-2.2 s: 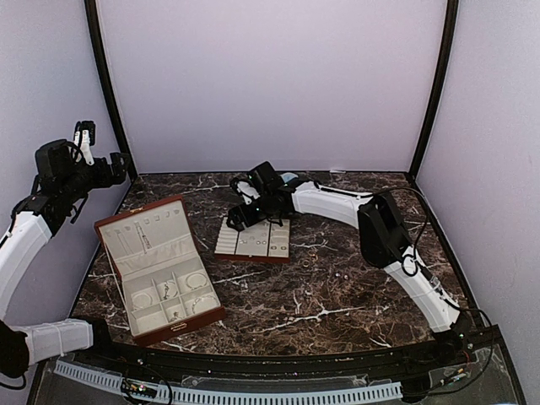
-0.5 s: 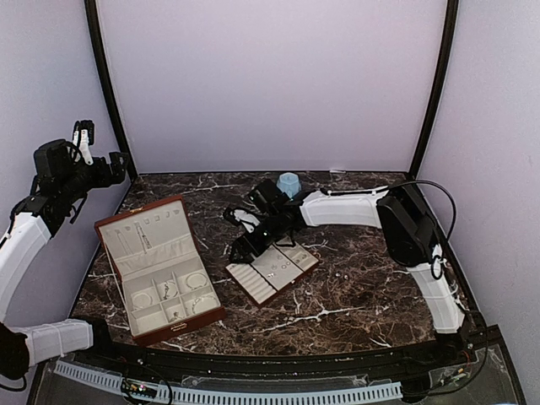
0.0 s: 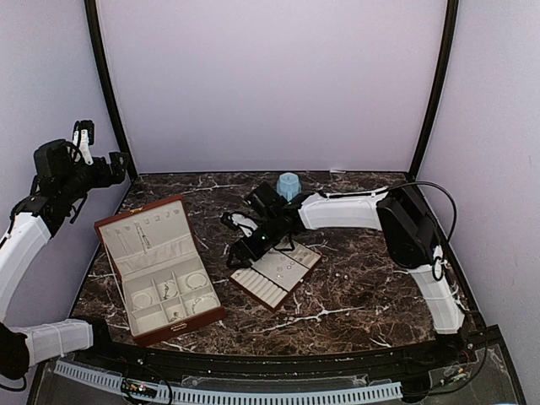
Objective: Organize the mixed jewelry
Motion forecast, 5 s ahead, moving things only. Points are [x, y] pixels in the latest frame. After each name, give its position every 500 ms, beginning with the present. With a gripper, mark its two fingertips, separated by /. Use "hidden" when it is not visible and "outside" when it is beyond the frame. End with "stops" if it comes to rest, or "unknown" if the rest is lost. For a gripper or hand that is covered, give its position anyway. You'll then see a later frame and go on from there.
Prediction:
robot's left gripper: [99, 160]/[128, 156] [99, 160]/[128, 156] [106, 162]/[134, 160] [159, 140]/[186, 144] [186, 154]/[212, 162] [182, 159]/[209, 167] stops
robot's right gripper: [229, 266]/[243, 255] [224, 241]/[242, 231] [258, 219]/[277, 214] [296, 222]/[317, 220] [319, 232]/[340, 232] [323, 247]/[342, 246] [328, 254]/[341, 253] [326, 254]/[336, 253] [325, 255]/[333, 254] [331, 252]/[335, 251] [340, 250]/[345, 249]

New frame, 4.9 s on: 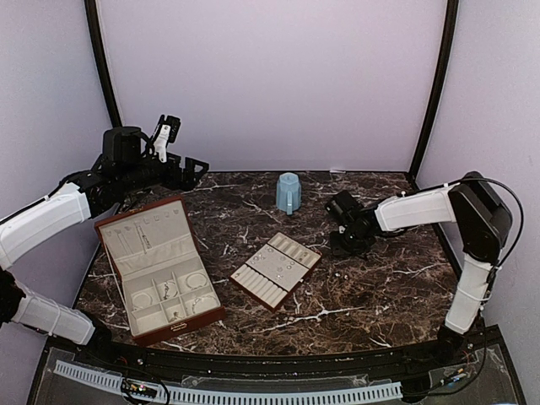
small gold ring: [326, 257] [326, 257] [326, 257] [326, 257] [326, 257] [326, 257] [326, 257] [326, 257] [326, 257] [325, 256] [321, 246]
robot's right gripper: [340, 250]/[345, 250] [333, 248]/[338, 248] [332, 251]/[335, 251] [333, 251]/[336, 251] [335, 252]/[339, 252] [336, 252]/[340, 252] [337, 251]/[342, 251] [338, 251]/[341, 251] [340, 252]/[342, 253] [339, 251]/[340, 251] [327, 240]/[327, 240]

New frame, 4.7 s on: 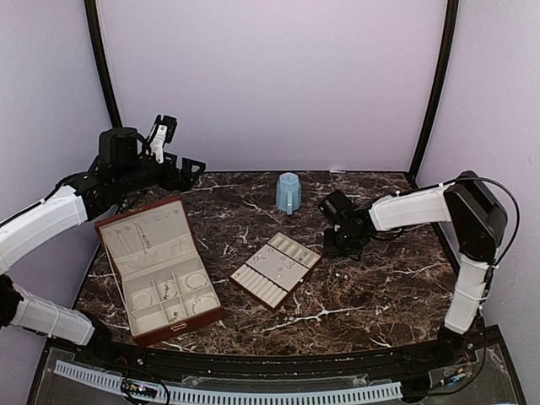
small gold ring: [325, 256] [315, 242] [300, 234] [282, 230] [272, 231] [268, 236] [265, 240] [262, 243] [263, 242] [263, 240] [255, 220]
robot's left gripper: [176, 158]/[205, 166] [182, 162]/[209, 174] [202, 169]/[222, 193] [232, 195]/[244, 228] [252, 219]/[258, 249] [258, 227]/[263, 247] [263, 232]/[266, 249] [265, 240]/[266, 247] [264, 247]/[264, 249] [261, 242]/[261, 244] [252, 219]/[253, 220]
robot's right gripper: [336, 250]/[336, 250] [318, 232]/[318, 232] [301, 234]/[301, 234] [282, 229]/[282, 229] [271, 231]/[271, 231] [264, 240]/[264, 240] [263, 244]/[263, 244] [262, 244]/[262, 244] [262, 243]/[262, 243] [274, 227]/[275, 229] [282, 202]/[287, 202]

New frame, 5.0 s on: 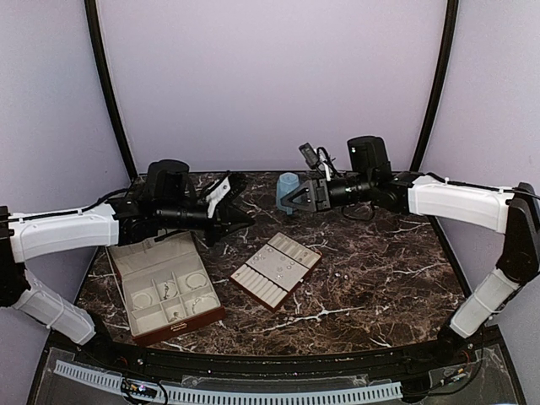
small gold ring: [255, 219] [254, 228] [254, 237] [254, 239] [254, 240] [258, 219] [257, 216] [258, 237] [256, 270] [254, 271] [266, 275]
robot's left gripper: [252, 220]/[253, 221] [254, 235]/[255, 236] [255, 246]/[255, 247] [256, 247]/[256, 248] [255, 244]/[255, 251] [237, 206]/[240, 221] [247, 210]/[247, 217] [232, 193]/[235, 199] [207, 177]/[213, 184] [199, 172]/[205, 181] [195, 174]/[204, 181]
robot's right gripper: [282, 203]/[286, 203] [275, 205]/[281, 203] [257, 231]/[262, 227] [256, 236]/[259, 234] [255, 240]/[255, 240] [261, 219]/[261, 219] [260, 217]/[260, 217] [261, 239]/[261, 239] [258, 273]/[258, 273] [251, 272]/[251, 272] [266, 275]/[266, 275]

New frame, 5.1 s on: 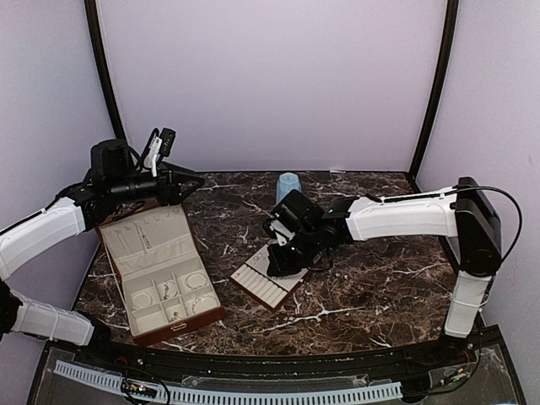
beige jewelry tray: [276, 271] [276, 271] [276, 271] [277, 271] [285, 273] [292, 273] stops
small gold ring: [269, 277] [275, 294] [277, 297] [282, 296] [300, 294] [316, 289] stops
robot's right gripper: [269, 274]/[269, 274] [275, 293]/[275, 293] [277, 296]/[277, 296] [281, 298]/[281, 298] [311, 293]/[311, 293] [319, 288]/[319, 288] stops

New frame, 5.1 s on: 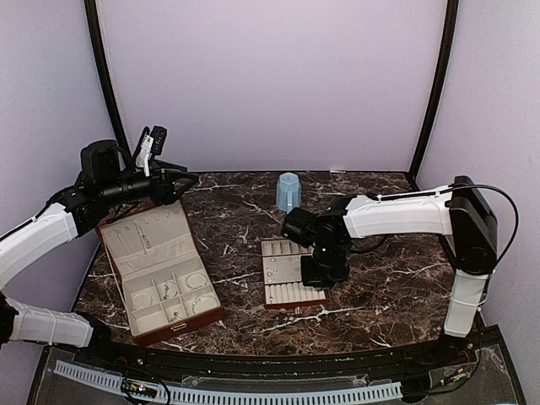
robot's left gripper: [186, 170]/[196, 178] [185, 170]/[196, 178] [182, 169]/[195, 177] [175, 166]/[193, 174] [168, 155]/[192, 160] [154, 153]/[178, 156] [152, 164]/[177, 168] stops
robot's right gripper: [319, 288]/[319, 288] [318, 291]/[318, 291] [312, 284]/[317, 284] [315, 249]/[335, 249] [333, 236]/[351, 237] [323, 240]/[336, 240] [321, 240]/[330, 240] [320, 241]/[328, 241] [320, 241]/[324, 241] [331, 240]/[331, 240] [339, 233]/[339, 233]

